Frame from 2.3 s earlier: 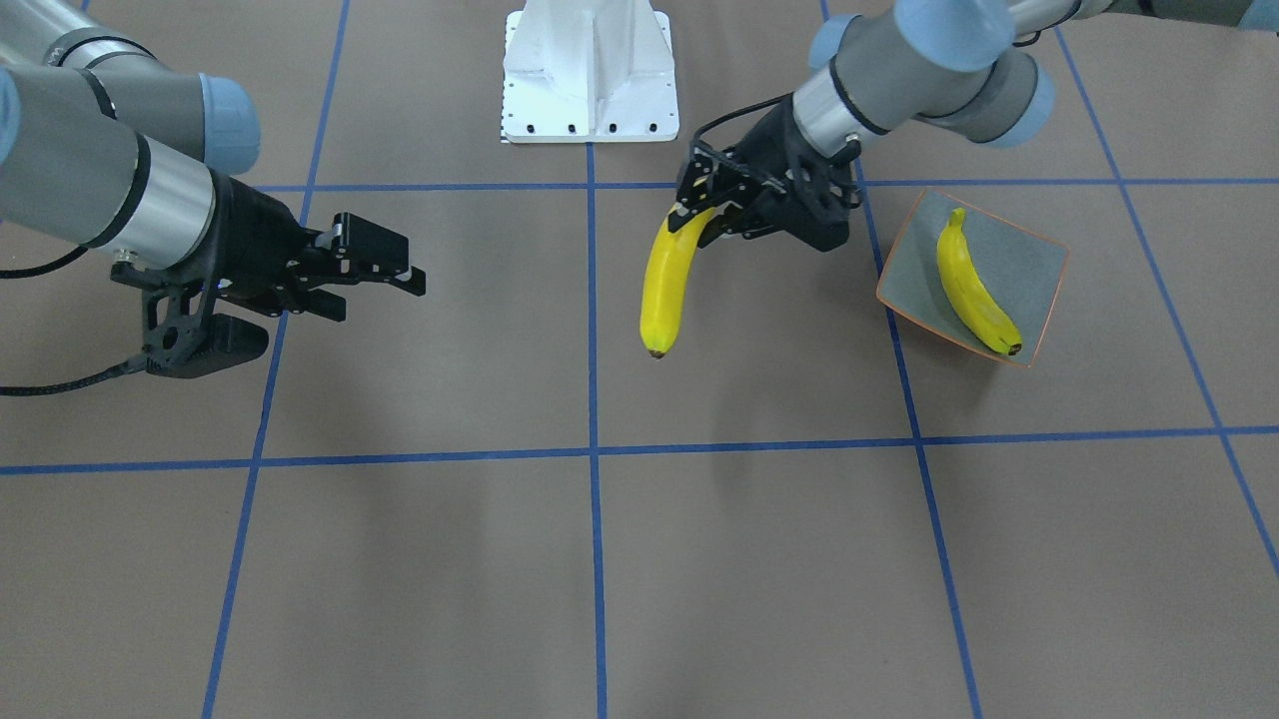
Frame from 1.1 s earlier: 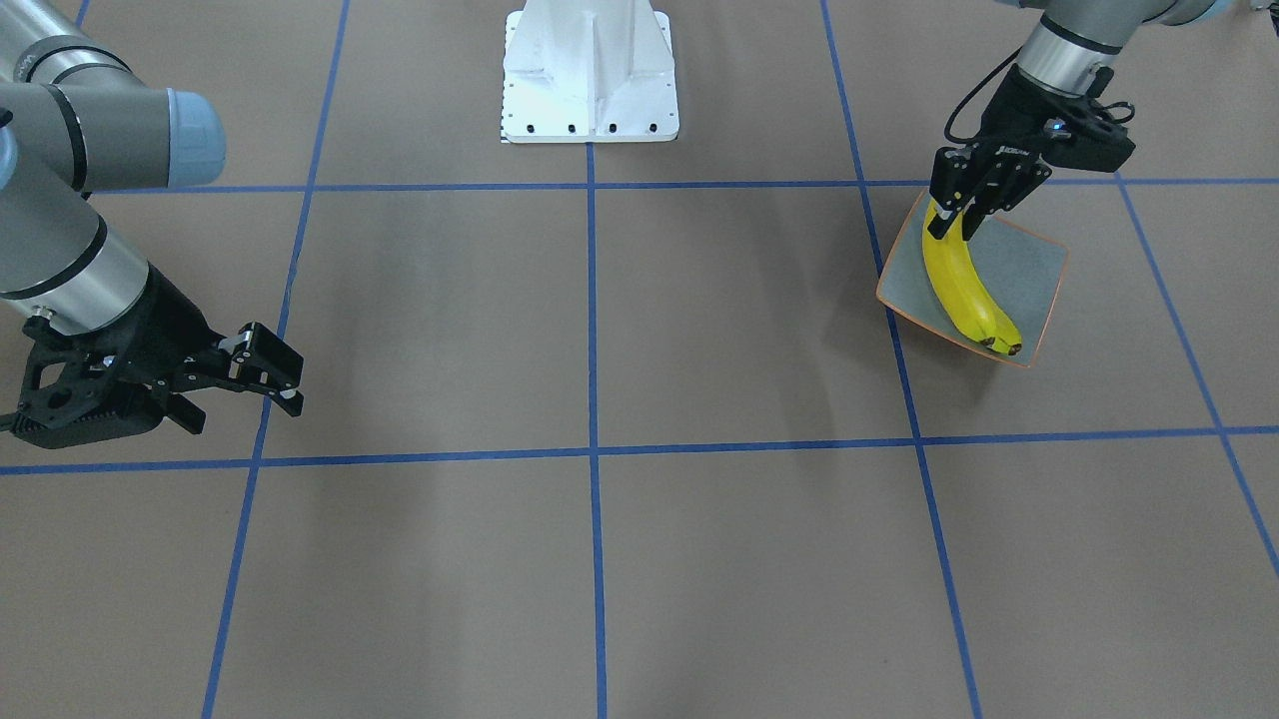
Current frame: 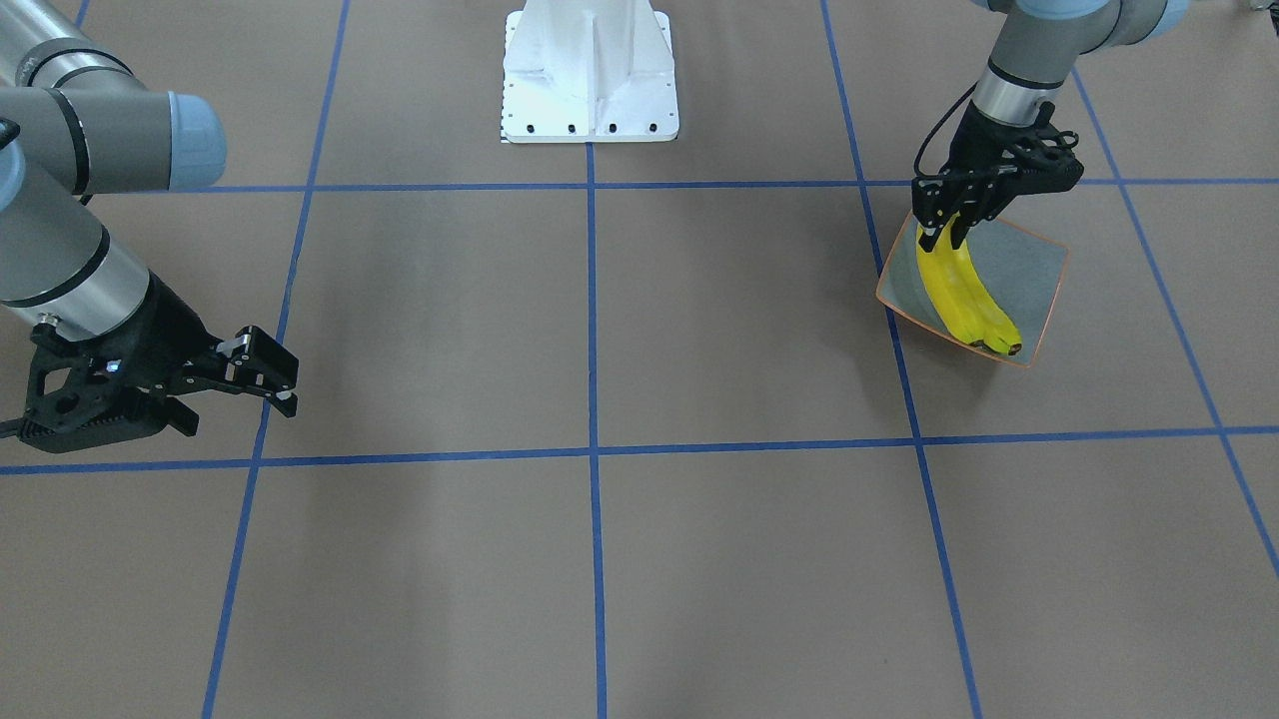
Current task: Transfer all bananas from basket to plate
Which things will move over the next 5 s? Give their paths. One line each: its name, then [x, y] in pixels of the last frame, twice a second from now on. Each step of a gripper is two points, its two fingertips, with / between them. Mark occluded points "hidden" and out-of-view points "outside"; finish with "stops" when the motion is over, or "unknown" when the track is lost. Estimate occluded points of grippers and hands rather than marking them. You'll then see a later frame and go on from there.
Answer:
robot's left gripper: [946, 248]/[922, 250] [973, 240]/[917, 245] [972, 237]/[908, 235] [1002, 247]/[927, 244] [999, 258]/[920, 254] [991, 268]/[912, 264] [981, 282]/[902, 279] [979, 286]/[901, 283] [978, 290]/[899, 287] [979, 295]/[901, 292] [977, 301]/[899, 299]
robot's right gripper: [292, 411]/[201, 428] [280, 413]/[189, 429] [210, 419]/[117, 438] [19, 408]/outside outside outside outside outside outside outside outside

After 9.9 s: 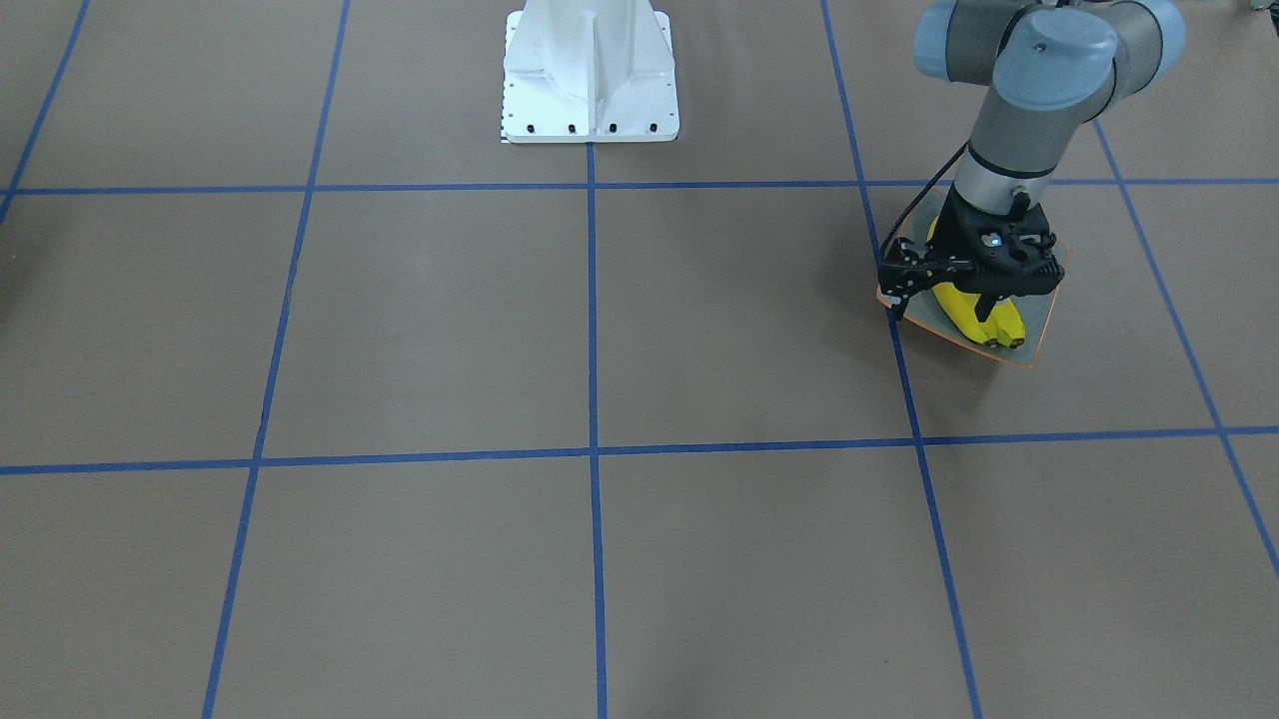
greenish-yellow banana: hidden hidden [8, 405] [144, 402] [282, 379] [381, 332] [480, 285] [510, 270] stops
robot's left gripper: [973, 319]/[897, 317] [971, 321]/[894, 319] [938, 341]/[862, 334] [812, 351]/[738, 338] [704, 333]/[635, 309] [616, 300]/[549, 264] [566, 302]/[498, 266] [559, 296]/[491, 262] [548, 287]/[481, 254] [534, 287]/[468, 254] [513, 285]/[480, 270]
robot's right gripper: outside outside outside [193, 489]/[158, 485] [360, 444]/[329, 439] [462, 399]/[430, 394] [512, 355]/[481, 351] [513, 344]/[481, 340] [511, 342]/[480, 338] [510, 340]/[479, 337] [502, 334]/[472, 331]

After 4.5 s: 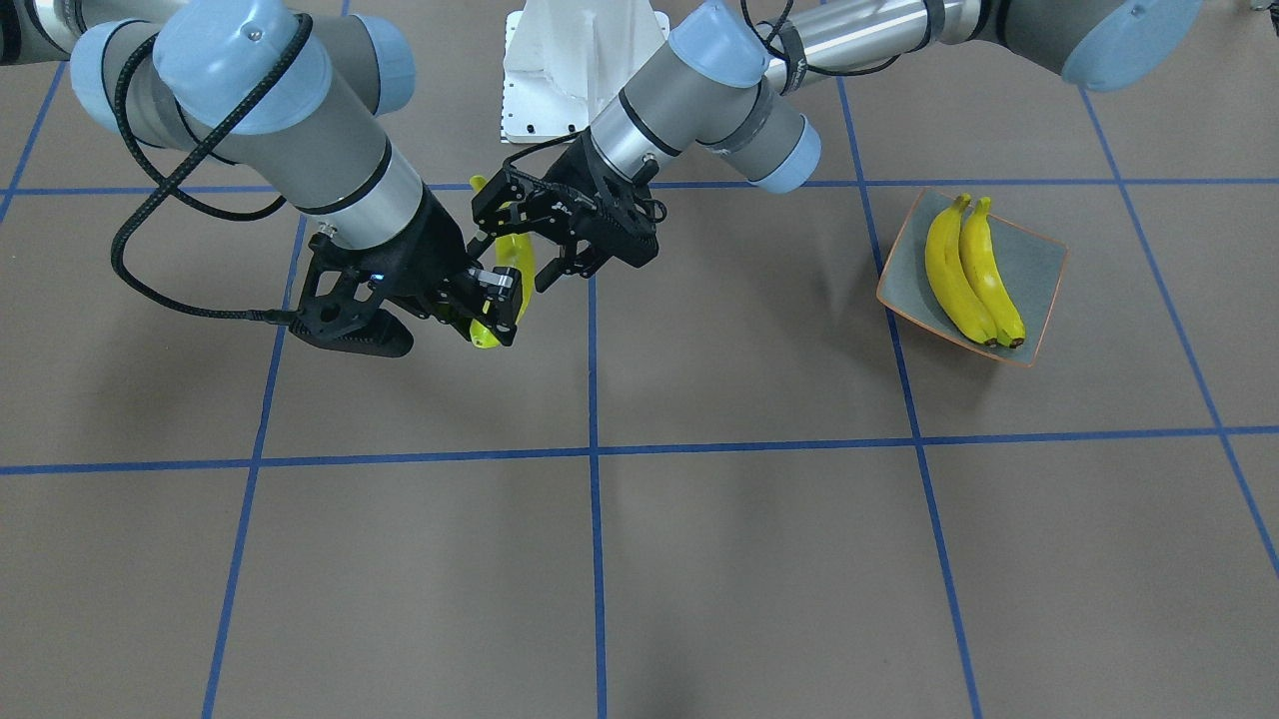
greenish-yellow banana: [508, 264] [505, 263] [502, 263] [512, 280] [577, 307] [740, 321] [861, 290] [974, 263] [1039, 256] [1029, 265] [1019, 274]
robot's left gripper: [534, 287]/[468, 255] [512, 285]/[481, 270] [509, 282]/[480, 269] [513, 285]/[485, 272] [551, 317]/[523, 306] [744, 322]/[721, 317] [891, 282]/[871, 283] [973, 250]/[955, 252] [1030, 251]/[1010, 252] [1028, 277]/[1009, 280] [1031, 276]/[1011, 279]
robot's right gripper: [510, 340]/[479, 336] [502, 334]/[471, 331] [515, 330]/[462, 325] [522, 315]/[442, 310] [441, 294]/[363, 291] [332, 317]/[254, 316] [313, 333]/[234, 331] stops

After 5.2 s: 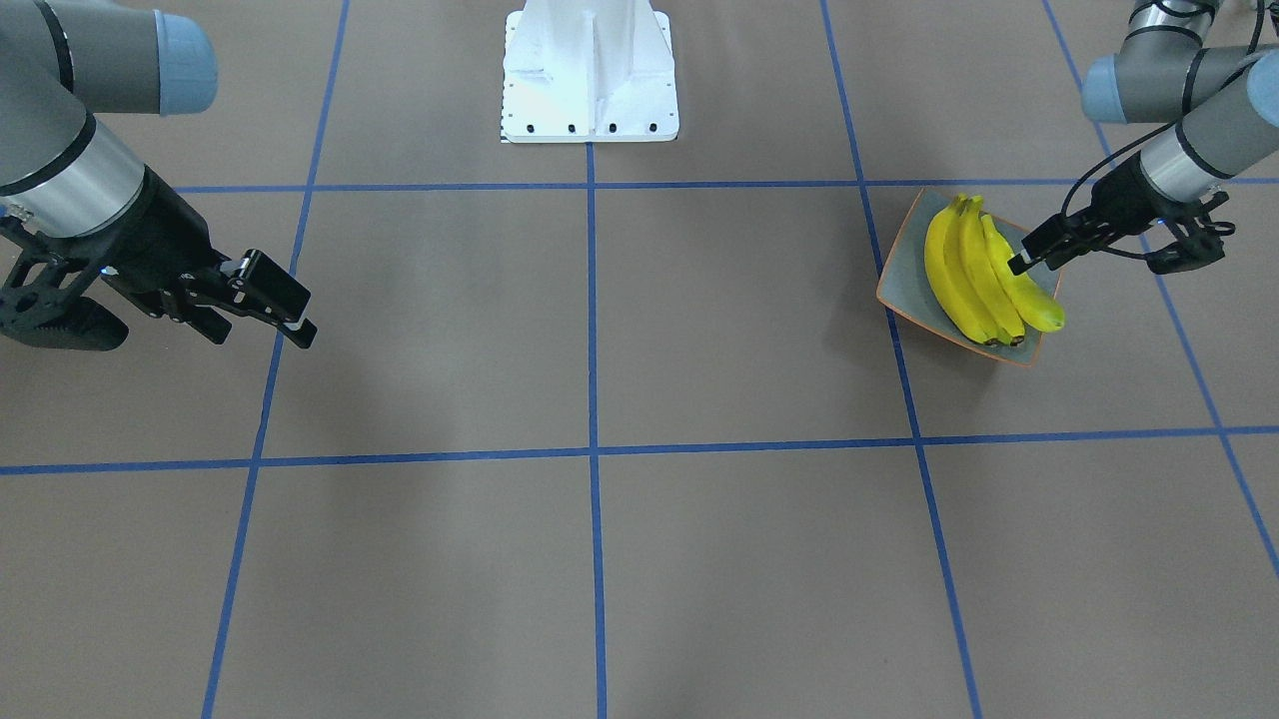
robot's left gripper: [1040, 265]/[1009, 269] [1054, 249]/[1010, 250] [1066, 290]/[1020, 290] [1052, 325]/[1001, 330] [1042, 347]/[988, 352] [1020, 357]/[964, 362] [1009, 360]/[952, 365] [1004, 364]/[947, 369] [999, 364]/[941, 369] stops
robot's right gripper: [309, 342]/[231, 338] [299, 345]/[220, 342] [150, 358]/[65, 360] outside outside outside outside outside outside outside outside

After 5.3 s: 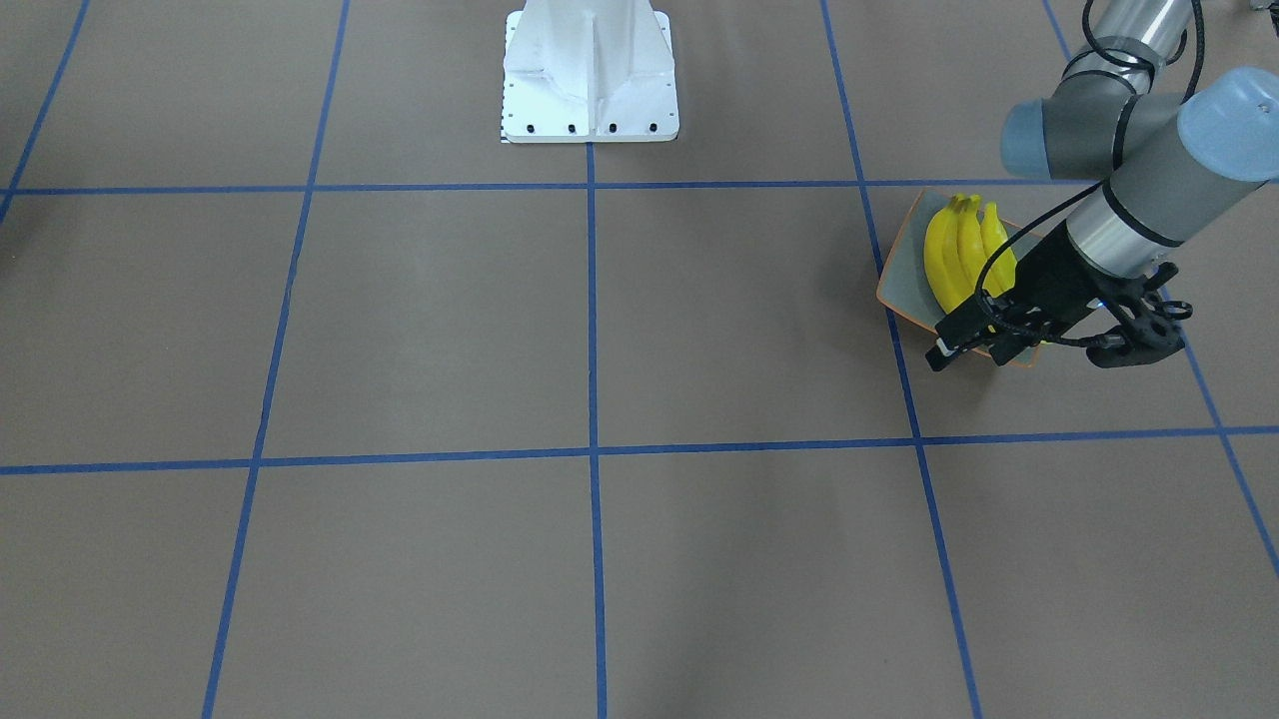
robot's left gripper: [989, 361]/[931, 365] [989, 361]/[931, 365] [987, 360]/[928, 364] [984, 360]/[925, 363] [979, 358]/[921, 361] [978, 357]/[919, 360] [977, 356]/[919, 359] [977, 356]/[919, 359] [974, 356]/[916, 359] [940, 358]/[879, 357] [865, 359]/[802, 349]
robot's right gripper: outside outside outside outside outside outside outside outside outside outside [141, 444]/[105, 442]

